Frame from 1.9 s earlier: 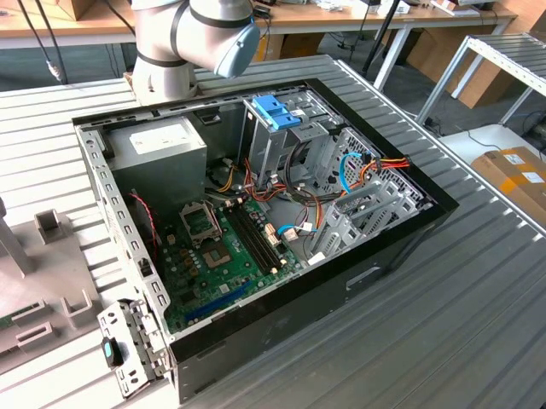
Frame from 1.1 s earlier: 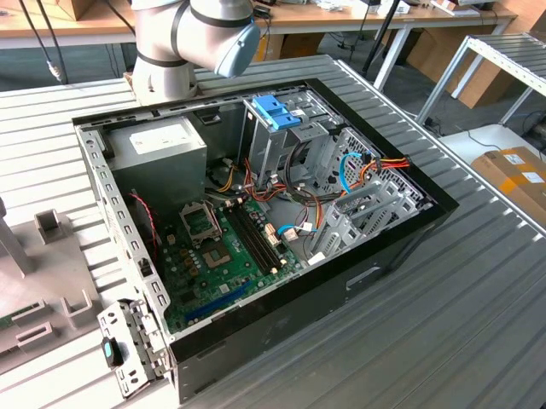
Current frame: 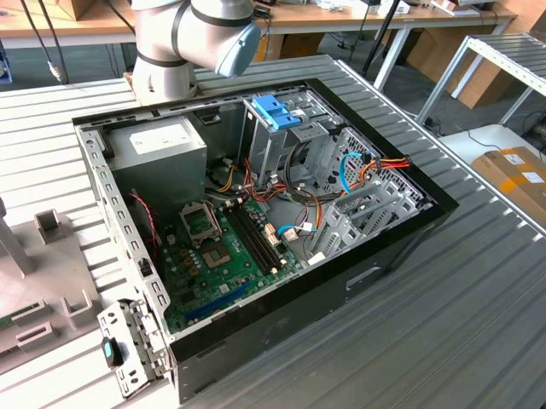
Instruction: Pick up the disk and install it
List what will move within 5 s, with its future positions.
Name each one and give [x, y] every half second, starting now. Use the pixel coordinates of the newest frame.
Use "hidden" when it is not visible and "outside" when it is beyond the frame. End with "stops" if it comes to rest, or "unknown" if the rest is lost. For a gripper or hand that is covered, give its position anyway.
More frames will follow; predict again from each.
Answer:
hard disk in blue caddy: [4, 63] [6, 59] [8, 55] [10, 51] [13, 48] [16, 47] [19, 46] [21, 45] [24, 44] stops

